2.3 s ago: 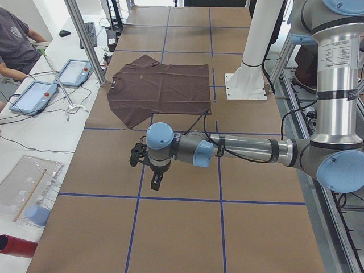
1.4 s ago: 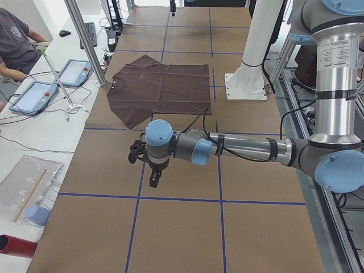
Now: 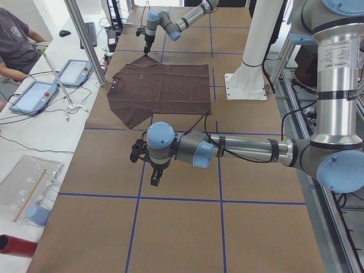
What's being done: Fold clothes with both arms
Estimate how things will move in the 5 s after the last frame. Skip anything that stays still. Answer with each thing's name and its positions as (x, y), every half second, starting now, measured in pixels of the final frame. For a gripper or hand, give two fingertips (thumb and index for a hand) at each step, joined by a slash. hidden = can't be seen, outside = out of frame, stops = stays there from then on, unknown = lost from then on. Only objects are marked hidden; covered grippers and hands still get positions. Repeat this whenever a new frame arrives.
robot's left gripper: (157, 181)/(163, 163) (157, 182)/(164, 163) (157, 182)/(164, 163) (157, 181)/(164, 162) (157, 180)/(164, 161) (157, 180)/(164, 162) (160, 182)/(167, 163) (161, 181)/(167, 162) (161, 178)/(167, 159) (160, 177)/(167, 158) (161, 175)/(168, 156)
robot's right gripper: (146, 56)/(149, 52) (146, 56)/(148, 53) (147, 56)/(148, 54) (146, 55)/(147, 55) (146, 55)/(147, 54) (145, 55)/(148, 51) (144, 55)/(147, 52) (144, 56)/(147, 52) (145, 55)/(145, 55) (142, 55)/(142, 55) (143, 64)/(143, 64)

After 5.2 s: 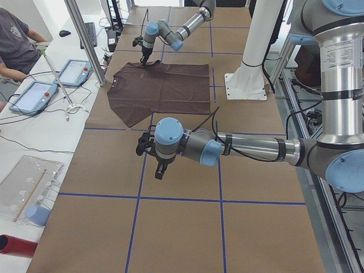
robot's left gripper: (161, 174)/(168, 156) (160, 173)/(168, 155) (158, 166)/(165, 148) (148, 138)/(154, 121) (144, 119)/(146, 106) (135, 125)/(135, 114) (129, 128)/(129, 120) stops
robot's right gripper: (143, 65)/(143, 65) (140, 67)/(140, 67) (139, 67)/(140, 66) (141, 62)/(146, 57) (156, 49)/(161, 45) (167, 42)/(171, 39) stops

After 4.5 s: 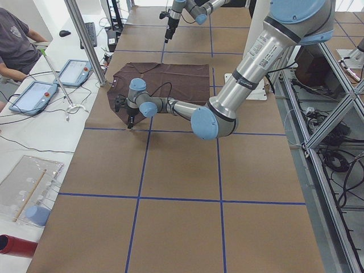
human hand on the left: (30, 76)/(31, 80) (30, 76)/(31, 80) (30, 76)/(31, 80) (30, 76)/(31, 80) (30, 76)/(31, 80) (30, 76)/(31, 80) (32, 70)/(33, 74) (33, 63)/(36, 67) (35, 56)/(39, 59) stops
robot's left gripper: (129, 128)/(130, 121) (129, 128)/(130, 122) (130, 128)/(130, 122) (129, 127)/(130, 124) (129, 119)/(129, 119) (132, 107)/(132, 107) (135, 102)/(135, 101) (133, 100)/(133, 99) (131, 100)/(131, 99) (134, 98)/(133, 91) (148, 96)/(147, 86)
robot's right gripper: (166, 43)/(170, 39) (166, 43)/(170, 39) (166, 43)/(170, 39) (166, 43)/(170, 39) (166, 43)/(170, 39) (166, 42)/(170, 39) (166, 42)/(170, 39) (166, 42)/(170, 39) (166, 42)/(170, 39) (166, 42)/(170, 38) (179, 47)/(184, 44)

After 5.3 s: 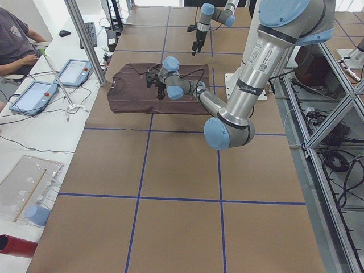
robot's left gripper: (158, 98)/(157, 87) (164, 98)/(162, 87) (165, 98)/(163, 88) (165, 99)/(163, 88) (165, 99)/(164, 88) (165, 99)/(163, 88) (170, 99)/(168, 88) (198, 109)/(194, 99) (209, 114)/(204, 106) (210, 115)/(206, 108) (209, 115)/(207, 111)
robot's right gripper: (193, 55)/(198, 52) (203, 63)/(209, 60) (204, 65)/(209, 62) (205, 66)/(210, 64) (206, 67)/(209, 65) (207, 66)/(208, 66) (207, 64)/(207, 63) stops

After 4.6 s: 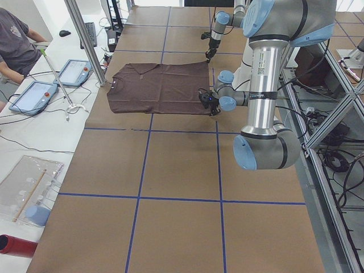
dark brown T-shirt: (160, 89) (162, 88) (163, 88) (163, 88) (163, 88) (162, 89) (158, 88) (154, 88) stops
robot's left gripper: (210, 115)/(206, 108) (209, 115)/(207, 111) (209, 109)/(209, 109) (221, 98)/(221, 98) (222, 91)/(221, 91) (191, 84)/(191, 84) (157, 93)/(157, 92) (142, 101)/(142, 101) (138, 105)/(138, 105) stops
robot's right gripper: (207, 63)/(207, 63) (207, 63)/(207, 63) (207, 62)/(207, 62) (216, 55)/(216, 55) (216, 52)/(216, 52) (189, 51)/(189, 51) (160, 52)/(160, 52) (147, 53)/(147, 53) (144, 56)/(144, 56) (142, 58)/(143, 58) (149, 57)/(155, 55)

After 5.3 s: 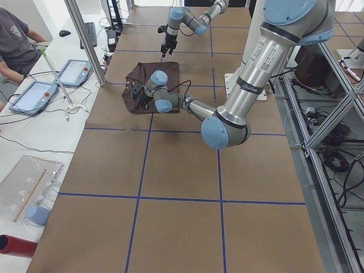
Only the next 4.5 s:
robot's right gripper: (164, 57)/(170, 54) (173, 62)/(179, 59) (173, 64)/(179, 61) (175, 64)/(178, 62) (177, 63)/(177, 63) (176, 63)/(177, 62) (172, 64)/(177, 62) (172, 64)/(177, 62) (174, 64)/(176, 63) (176, 63)/(176, 63)

